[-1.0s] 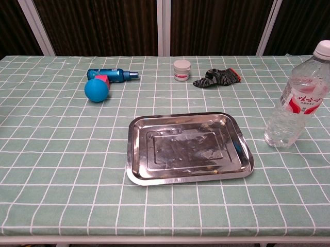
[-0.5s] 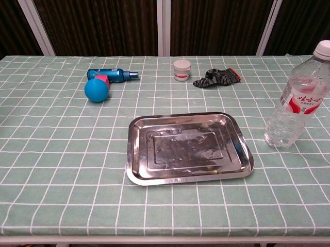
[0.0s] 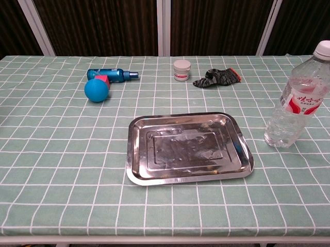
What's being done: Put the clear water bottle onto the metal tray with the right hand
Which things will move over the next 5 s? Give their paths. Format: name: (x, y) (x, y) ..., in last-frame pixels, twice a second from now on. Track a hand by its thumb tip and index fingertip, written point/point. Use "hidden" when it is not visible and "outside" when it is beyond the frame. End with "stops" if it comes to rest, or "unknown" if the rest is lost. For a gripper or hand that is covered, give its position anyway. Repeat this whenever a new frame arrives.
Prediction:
clear water bottle: (300, 99) (297, 98) (296, 78) (295, 28) (297, 32) (291, 20) (299, 46) (292, 30) (303, 32) (250, 71) (207, 96)
right robot hand: outside (276, 117)/(273, 72) (272, 93)/(268, 59) (270, 33)/(270, 16) (271, 38)/(275, 26) (265, 22)/(268, 13) (272, 55)/(277, 41) (266, 39)/(270, 25) (277, 43)/(281, 29) (223, 85)/(227, 68) (183, 112)/(186, 90)

